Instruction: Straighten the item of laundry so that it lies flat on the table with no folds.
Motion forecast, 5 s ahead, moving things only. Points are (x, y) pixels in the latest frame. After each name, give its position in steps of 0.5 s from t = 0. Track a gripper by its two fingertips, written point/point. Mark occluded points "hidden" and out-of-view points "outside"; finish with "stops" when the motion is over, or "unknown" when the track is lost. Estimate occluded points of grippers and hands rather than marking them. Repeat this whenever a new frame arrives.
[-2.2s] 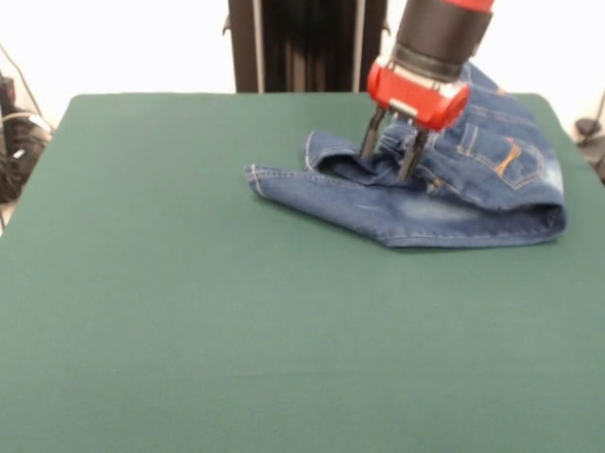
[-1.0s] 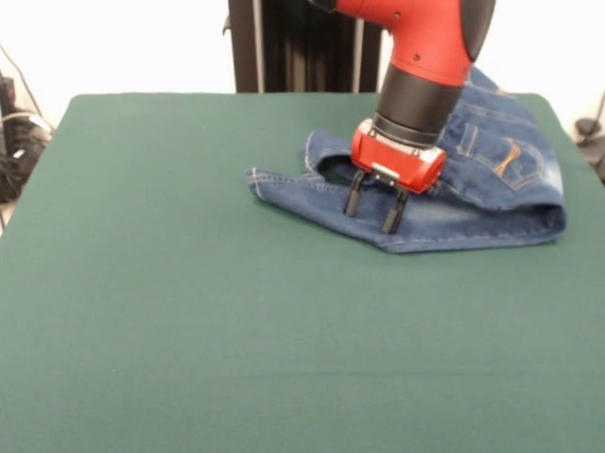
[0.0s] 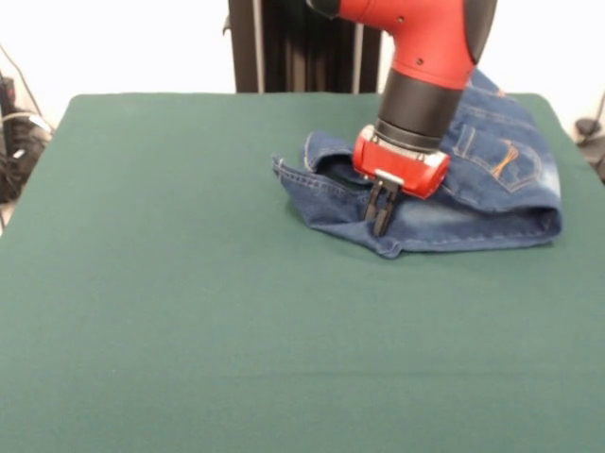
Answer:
blue denim jeans: (451, 176) (455, 192) (454, 219) (422, 251) (397, 273) (400, 287) (401, 292) stops
gripper: (370, 231)/(370, 231) (390, 246)/(390, 246) (419, 289)/(419, 289) (343, 333)/(343, 333) (273, 393)/(273, 393) (274, 430)/(274, 430) (295, 442)/(234, 434) (261, 431)/(189, 422) (285, 386)/(218, 378) (348, 338)/(291, 333) (374, 312)/(322, 307)

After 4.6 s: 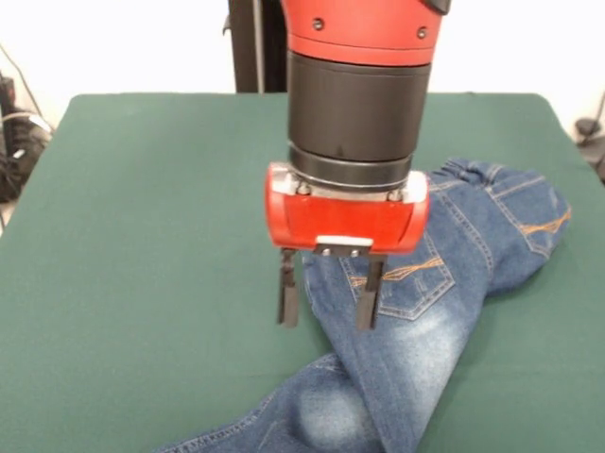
blue denim jeans: (402, 294) (402, 294) (402, 294) (402, 294) (402, 295) (403, 295) (403, 295) (406, 292) (436, 281) (486, 270) (496, 277)
gripper: (356, 329)/(300, 325) (376, 311)/(324, 306) (383, 323)/(334, 319) (397, 350)/(351, 345) (400, 363)/(357, 358) (401, 368)/(358, 363) (374, 369)/(374, 369) (378, 363)/(378, 363) (481, 285)/(481, 285) outside outside

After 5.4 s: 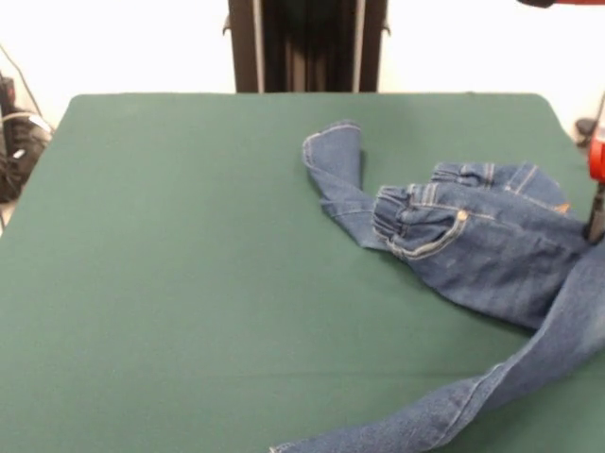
blue denim jeans: (495, 281) (496, 287) (497, 298) (497, 300) stops
gripper: outside outside/(598, 246) (545, 259)/(501, 243) (345, 230)/(312, 211) (255, 231)/(227, 211) (314, 250)/(282, 231) (355, 251)/(320, 233) (369, 252)/(333, 235) (383, 269)/(348, 252) (373, 284)/(356, 275) (366, 282)/(365, 282)

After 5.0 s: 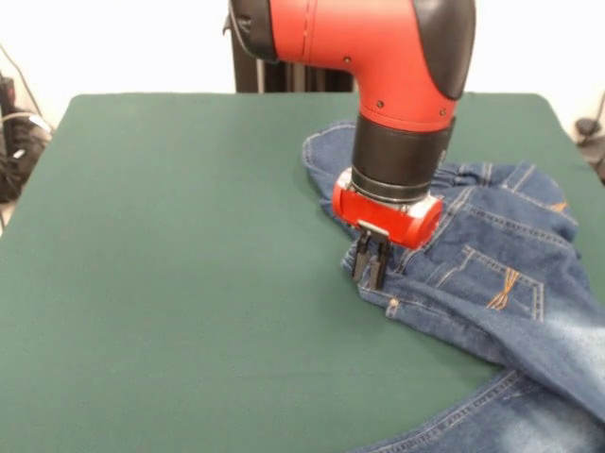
blue denim jeans: (494, 303) (494, 303) (510, 294) (535, 276) (551, 277) (561, 279) stops
gripper: (366, 282)/(365, 282) (368, 281)/(367, 281) (448, 227)/(447, 227) (596, 161)/(593, 161) outside outside outside outside outside (472, 47)/(437, 34) outside

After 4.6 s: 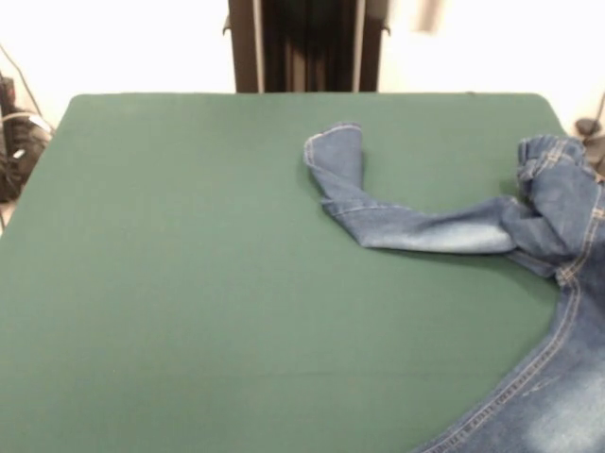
gripper: (395, 26)/(365, 15) (122, 5)/outside (179, 64)/(160, 50) (238, 115)/(218, 101) (261, 147)/(241, 134) (296, 152)/(275, 139) (327, 144)/(305, 132) (330, 157)/(309, 145) (325, 168)/(304, 156) (310, 160)/(310, 160) (311, 160)/(311, 160)

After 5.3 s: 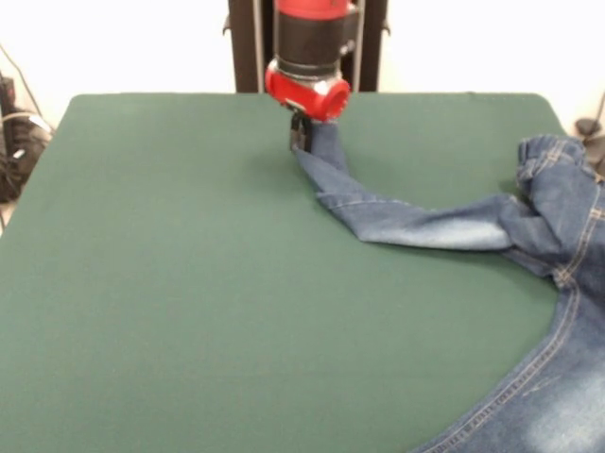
blue denim jeans: (560, 280) (519, 266) (475, 254) (460, 251) (452, 254) (441, 259) (436, 266) (429, 271) (414, 281) (407, 286) (406, 286)
gripper: (299, 151)/(299, 151) (223, 108)/(223, 108) (171, 84)/(171, 84) (147, 57)/(147, 57) (126, 62)/(126, 62) (101, 128)/(101, 128) (111, 201)/(111, 201) (104, 217)/(104, 217) (73, 240)/(73, 240) (73, 248)/(10, 247) (65, 248)/(0, 246)

